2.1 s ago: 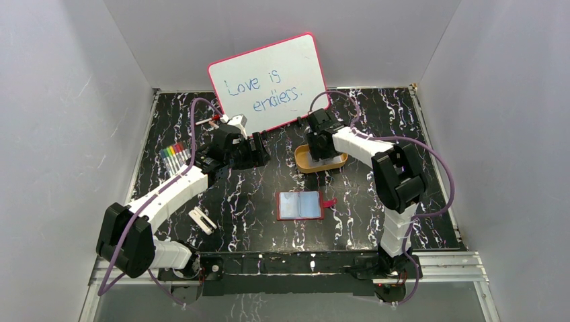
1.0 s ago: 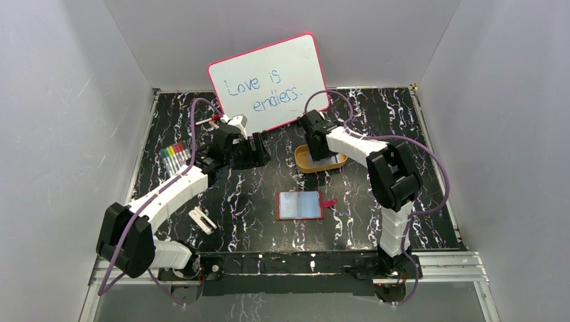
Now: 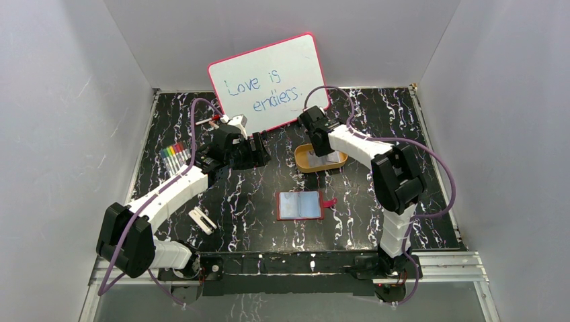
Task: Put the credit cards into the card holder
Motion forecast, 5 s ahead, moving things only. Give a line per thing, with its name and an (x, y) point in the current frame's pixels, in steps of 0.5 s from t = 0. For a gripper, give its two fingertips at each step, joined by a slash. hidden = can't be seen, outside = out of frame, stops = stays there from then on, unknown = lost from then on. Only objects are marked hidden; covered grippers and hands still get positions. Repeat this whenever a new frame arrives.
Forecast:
silver credit card: (327, 158) (328, 157) (330, 157) hidden hidden hidden (309, 125) (306, 125) (304, 125) (294, 125) (269, 125)
robot's left gripper: (251, 161)/(270, 158) (251, 161)/(270, 158) (252, 161)/(271, 158) (252, 161)/(270, 158) (245, 145)/(266, 135) (280, 134)/(286, 115) (290, 130)/(294, 108) (297, 128)/(299, 113) (299, 121)/(299, 118) (286, 119)/(286, 117) (253, 125)/(253, 125)
robot's right gripper: (327, 153)/(327, 153) (331, 148)/(331, 148) (337, 149)/(337, 149) (341, 142)/(341, 142) (320, 131)/(320, 131) (322, 132)/(322, 132) (316, 130)/(316, 130) (309, 133)/(309, 133) (307, 132)/(307, 132) (296, 144)/(309, 118) (287, 135)/(296, 133)

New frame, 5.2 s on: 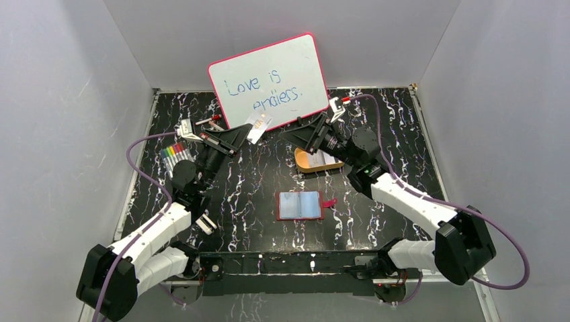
silver credit card: (259, 125) (259, 125) (261, 127) (283, 133) (303, 165) (307, 193) (306, 200) (305, 203) (305, 205) stops
robot's left gripper: (250, 123)/(250, 123) (252, 123)/(252, 122) (253, 123)/(253, 123) (240, 136)/(249, 129) (249, 180)/(266, 173) (267, 199)/(277, 194) (278, 207)/(284, 204) stops
robot's right gripper: (279, 133)/(283, 135) (266, 129)/(267, 132) (262, 129)/(262, 130) (287, 129)/(287, 129) (314, 182)/(314, 182) (309, 199)/(309, 199) (309, 202)/(309, 202) (308, 202)/(308, 202) (308, 203)/(308, 203) (307, 207)/(307, 207) (308, 208)/(308, 208)

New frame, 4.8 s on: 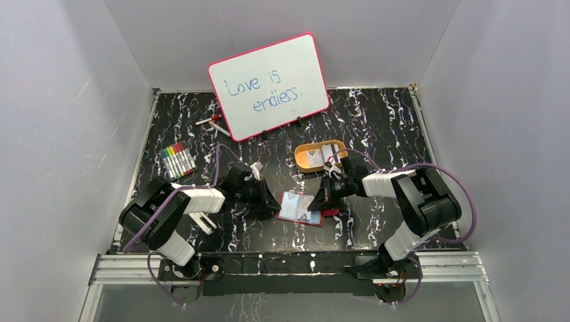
silver credit card: (304, 208) (302, 207) (301, 208) (302, 208) (301, 208) (302, 206) (300, 208) (298, 207) (295, 206) (291, 205) (290, 206)
robot's right gripper: (308, 208)/(308, 208) (307, 207)/(307, 207) (308, 209)/(308, 209) (309, 211)/(309, 211) (308, 209)/(308, 209) (306, 207)/(306, 207) (305, 211)/(305, 211) (304, 209)/(304, 209) (301, 208)/(301, 208) (295, 206)/(298, 208) (298, 204)/(303, 206)

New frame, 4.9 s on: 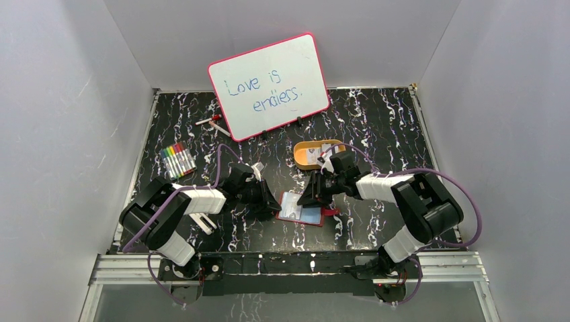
silver credit card: (290, 206) (289, 206) (289, 206) (289, 206) (288, 206) (286, 206) (284, 206) (281, 203) (279, 201) hidden hidden
red card holder: (301, 208) (300, 208) (300, 208) (299, 208) (298, 208) (297, 208) (295, 206) (288, 204) (279, 203) (268, 204) (277, 202)
robot's left gripper: (280, 209)/(281, 208) (279, 209)/(281, 208) (277, 209)/(279, 209) (262, 198)/(274, 194) (247, 201)/(266, 193) (247, 206)/(265, 198) (253, 210)/(269, 201) (265, 208)/(278, 200) (258, 210)/(271, 202) (245, 209)/(261, 200) (243, 207)/(259, 197)
robot's right gripper: (298, 203)/(302, 205) (294, 205)/(299, 207) (292, 205)/(297, 207) (319, 192)/(328, 195) (328, 209)/(337, 212) (325, 211)/(326, 211) (323, 199)/(323, 199) (316, 193)/(316, 193) (292, 200)/(292, 200) (285, 196)/(285, 196) (285, 184)/(285, 184)

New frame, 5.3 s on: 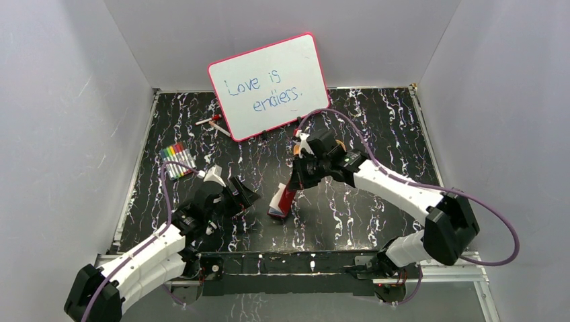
red card holder: (282, 201) (282, 204) (282, 206) (282, 204) (283, 203) (280, 202) (276, 203) (277, 204) (290, 195) (288, 174) (294, 140)
robot's left gripper: (244, 205)/(259, 196) (245, 207)/(261, 198) (247, 206)/(262, 197) (246, 206)/(262, 198) (249, 209)/(265, 201) (250, 207)/(265, 199) (239, 198)/(254, 190) (252, 201)/(269, 197) (255, 183)/(273, 179) (261, 151)/(278, 142) (269, 161)/(283, 141)
robot's right gripper: (289, 188)/(289, 188) (286, 197)/(286, 197) (273, 199)/(283, 198) (290, 190)/(302, 189) (293, 204)/(304, 204) (281, 203)/(293, 204) (280, 205)/(281, 205) (284, 202)/(284, 202) (301, 197)/(301, 197) (297, 172)/(297, 172) (299, 143)/(299, 143)

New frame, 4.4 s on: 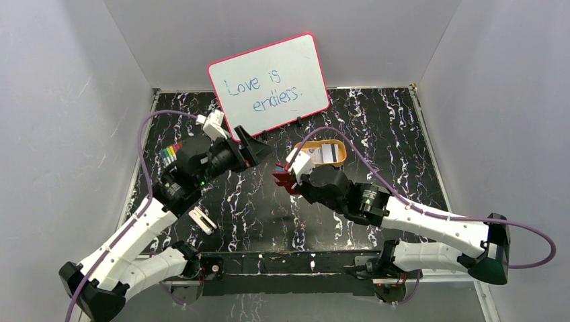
red card holder: (287, 180) (293, 145) (290, 141) (287, 140) (279, 147) (275, 173) (281, 186) (286, 175) (288, 156) (290, 143) (288, 142)
robot's left gripper: (258, 154)/(276, 148) (267, 161)/(281, 142) (278, 156)/(291, 134) (285, 139)/(286, 136) (265, 140)/(267, 139) (265, 180)/(265, 183) (277, 186)/(276, 190) (280, 182)/(279, 187) (255, 150)/(268, 163) (278, 146)/(282, 146) (292, 145)/(292, 145)
robot's right gripper: (297, 180)/(297, 180) (300, 145)/(300, 145) (294, 143)/(294, 143) (291, 144)/(291, 144) (275, 159)/(292, 131) (304, 165)/(307, 148) (296, 190)/(290, 174) (287, 187)/(287, 187) (292, 161)/(292, 160) (291, 147)/(291, 146) (291, 145)/(291, 145)

